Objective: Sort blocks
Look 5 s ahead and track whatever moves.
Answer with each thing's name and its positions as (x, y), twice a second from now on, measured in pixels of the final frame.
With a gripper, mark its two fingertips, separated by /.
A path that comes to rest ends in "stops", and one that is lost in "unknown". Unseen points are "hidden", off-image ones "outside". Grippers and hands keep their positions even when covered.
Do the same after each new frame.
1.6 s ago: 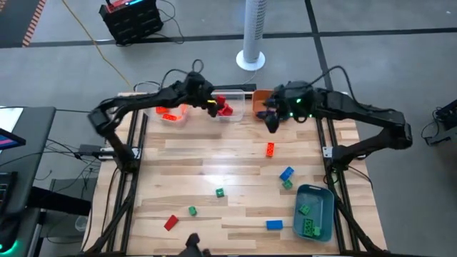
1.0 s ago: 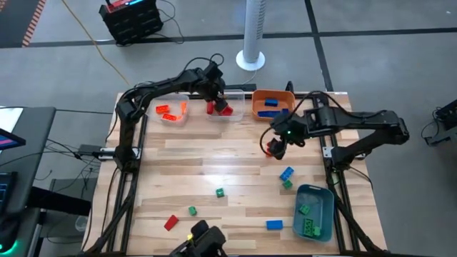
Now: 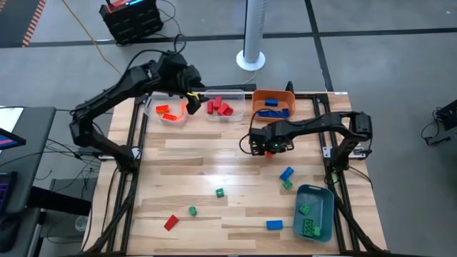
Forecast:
orange brick: (270, 150) (269, 149) (257, 142) (236, 122) (226, 112) (221, 108) (219, 109) (204, 96) (186, 105) (169, 114) (166, 115)
robot's left gripper: (204, 87)/(209, 99) (201, 95)/(204, 107) (200, 111)/(201, 123) (219, 113)/(217, 124) (225, 101)/(223, 113) (227, 103)/(226, 117) (228, 107)/(227, 113) (212, 96)/(213, 102) (178, 101)/(182, 105) (169, 105)/(176, 109) (172, 132)/(176, 139)
robot's right gripper: (263, 152)/(275, 150) (263, 151)/(273, 149) (258, 148)/(261, 146) (234, 127)/(236, 122) (225, 120)/(227, 114) (220, 115)/(221, 109) (218, 118)/(220, 110) (231, 117)/(235, 105) (236, 123)/(242, 112) (237, 132)/(243, 120) (251, 134)/(256, 122)

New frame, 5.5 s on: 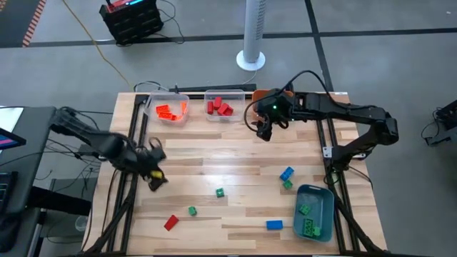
red brick: (171, 223) (171, 223) (171, 223) (171, 222) (170, 222) (169, 222) (169, 220) (181, 185) (199, 137) (209, 115) (214, 111)
robot's left gripper: (163, 172)/(168, 180) (161, 210)/(167, 219) (166, 221)/(174, 229) (168, 212)/(176, 219) (166, 213)/(175, 220) (167, 215)/(176, 221) (169, 214)/(173, 218) (176, 181)/(181, 185) (204, 127)/(208, 129) (210, 99)/(214, 101) (214, 104)/(219, 109)
robot's right gripper: (252, 123)/(257, 111) (252, 123)/(256, 110) (250, 122)/(255, 109) (249, 122)/(253, 109) (250, 122)/(254, 109) (250, 122)/(253, 109) (250, 122)/(253, 109) (249, 124)/(253, 111) (243, 123)/(249, 112) (232, 135)/(241, 126) (261, 156)/(270, 147)

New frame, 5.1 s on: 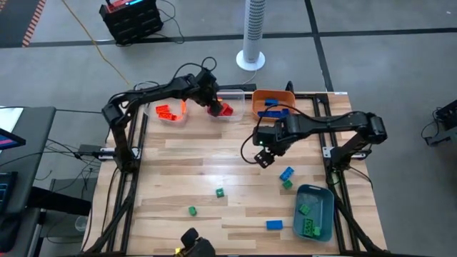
blue brick: (286, 173) (286, 174) (286, 174) hidden hidden (277, 158) hidden hidden (271, 105) (275, 110) (277, 112)
robot's left gripper: (213, 102)/(219, 108) (210, 89)/(216, 97) (204, 88)/(209, 97) (204, 88)/(209, 98) (203, 90)/(208, 99) (200, 92)/(206, 101) (200, 93)/(206, 101) (198, 95)/(203, 104) (197, 96)/(203, 105) (199, 117)/(199, 128) (206, 164)/(206, 175)
robot's right gripper: (266, 158)/(275, 150) (279, 175)/(291, 170) (273, 177)/(284, 174) (274, 164)/(283, 156) (283, 157)/(278, 146) (282, 160)/(276, 150) (280, 158)/(278, 152) (266, 135)/(265, 132) (272, 108)/(273, 105) (273, 109)/(278, 99) (267, 106)/(274, 98)

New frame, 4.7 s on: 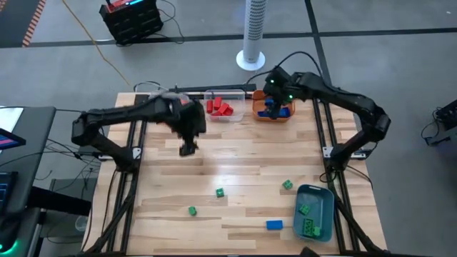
small green brick: (220, 193) (220, 193) (220, 193) (220, 193) (220, 188) (217, 156) (216, 135) (216, 130) (216, 128) hidden hidden
robot's left gripper: (198, 135)/(198, 147) (214, 170)/(215, 182) (220, 179)/(222, 191) (223, 186)/(225, 197) (221, 189)/(222, 195) (223, 149)/(224, 156) (221, 126)/(222, 133) (221, 123)/(222, 130) (222, 124)/(223, 131) (222, 121)/(223, 130) (220, 114)/(223, 125)
robot's right gripper: (268, 107)/(274, 98) (269, 103)/(276, 95) (268, 101)/(274, 93) (267, 103)/(274, 95) (268, 104)/(275, 95) (257, 125)/(262, 119) (225, 132)/(229, 129) (222, 127)/(227, 123) (212, 126)/(216, 123) (213, 126)/(214, 125) (253, 154)/(254, 153)

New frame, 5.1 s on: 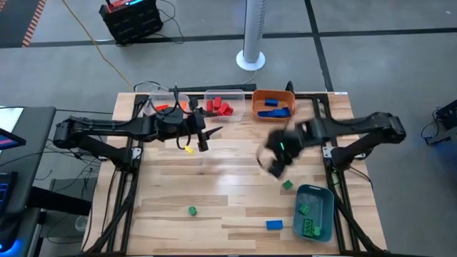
small green brick: (287, 184) (287, 184) (287, 184) hidden (287, 184) (287, 184) hidden hidden hidden hidden (317, 198)
robot's left gripper: (220, 114)/(223, 125) (220, 125)/(221, 135) (208, 123)/(209, 133) (202, 124)/(203, 135) (199, 127)/(199, 138) (194, 131)/(194, 141) (194, 130)/(194, 140) (198, 137)/(197, 147) (183, 164)/(179, 173) (189, 190)/(181, 199) (197, 205)/(189, 214)
robot's right gripper: (267, 171)/(269, 169) (307, 211)/(310, 207) (303, 212)/(309, 207) (293, 195)/(303, 189) (283, 184)/(290, 175) (286, 189)/(293, 181) (287, 188)/(291, 184) (289, 205)/(290, 201) (315, 222)/(323, 215) (287, 177)/(296, 168) (268, 153)/(273, 143)

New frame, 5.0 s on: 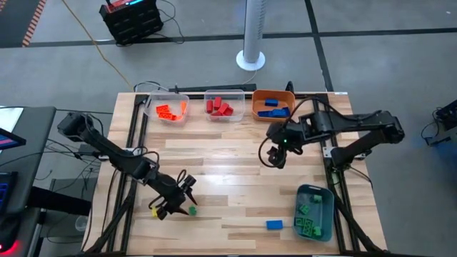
small green brick: (192, 211) (192, 211) hidden hidden (217, 139) (227, 134) (231, 130) (233, 127) (240, 123) (251, 119) hidden
robot's left gripper: (197, 205)/(189, 214) (202, 210)/(194, 219) (200, 211)/(196, 215) (212, 182)/(210, 186) (223, 133)/(223, 138) (236, 128)/(237, 133) (240, 122)/(241, 127) (242, 124)/(243, 129) (242, 119)/(244, 131) (238, 122)/(242, 136) (227, 131)/(230, 140)
robot's right gripper: (268, 153)/(273, 143) (268, 151)/(272, 140) (268, 152)/(272, 141) (257, 155)/(260, 144) (232, 139)/(236, 131) (231, 134)/(234, 127) (231, 131)/(233, 123) (230, 126)/(231, 122) (231, 125)/(232, 121) (268, 132)/(270, 128) (315, 189)/(315, 184)

